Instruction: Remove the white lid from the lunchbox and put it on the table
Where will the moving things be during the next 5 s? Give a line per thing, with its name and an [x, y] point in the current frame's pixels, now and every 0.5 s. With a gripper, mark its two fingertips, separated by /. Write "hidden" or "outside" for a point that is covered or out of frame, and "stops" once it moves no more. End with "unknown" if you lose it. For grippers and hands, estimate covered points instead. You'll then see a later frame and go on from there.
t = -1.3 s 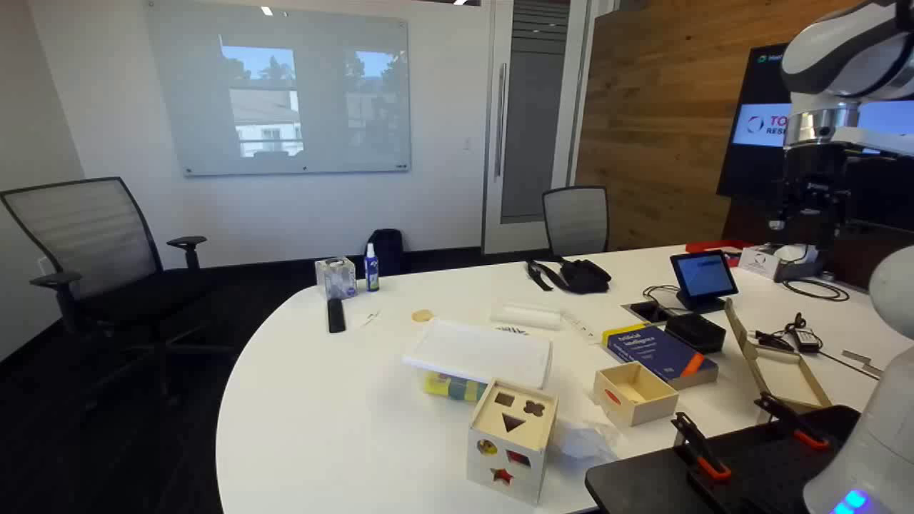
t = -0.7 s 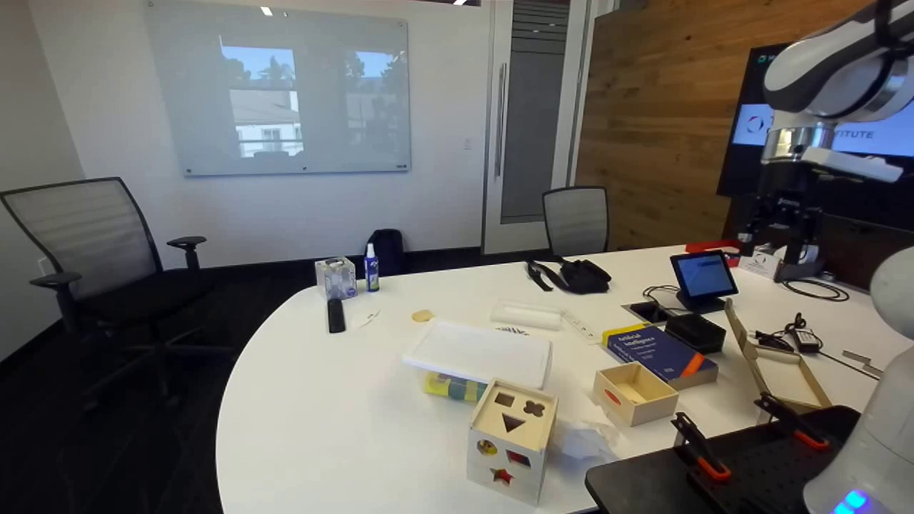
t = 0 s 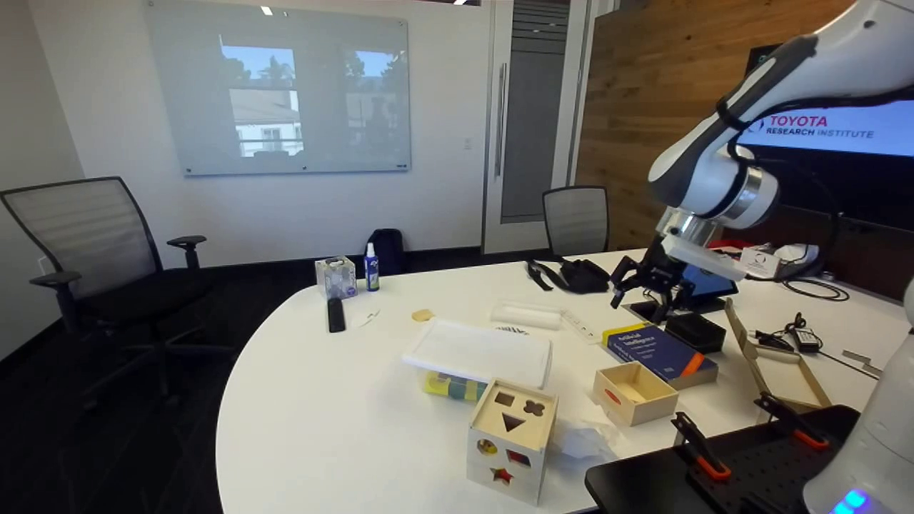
white lunchbox lid: [480, 353] [480, 353] [480, 353] [480, 353] [476, 352] [472, 354] [472, 352] [482, 331] [501, 306] [530, 301] [546, 315]
gripper: [654, 322]/[616, 308] [616, 351]/[579, 336] [595, 359]/[559, 346] [573, 367]/[539, 355] [554, 367]/[528, 357] [544, 364]/[532, 359] [544, 360]/[533, 355] [548, 335]/[537, 329] [561, 320]/[552, 313] [587, 311]/[578, 303] [597, 331]/[588, 324]

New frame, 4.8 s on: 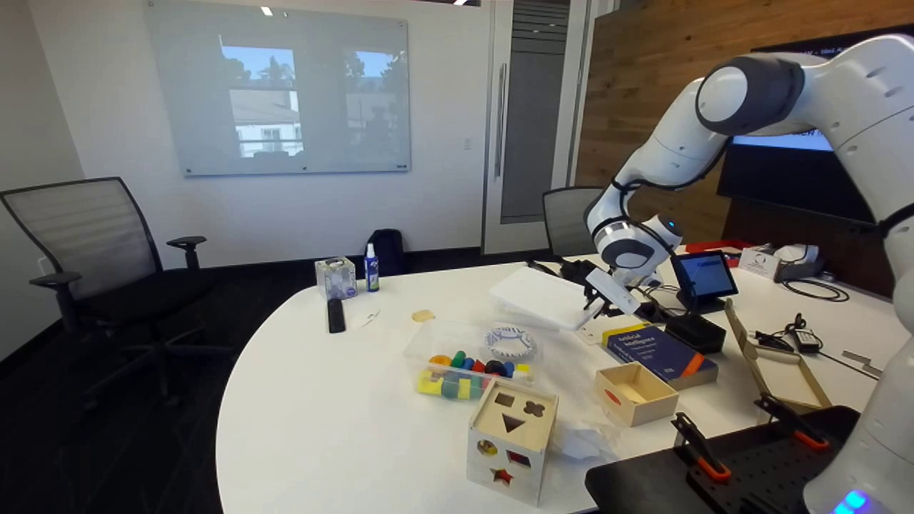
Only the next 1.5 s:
white lunchbox lid: [547, 298] [546, 327] stops
gripper: [597, 317]/[588, 310] [599, 349]/[590, 341] [604, 335]/[584, 316] [606, 329]/[577, 310]

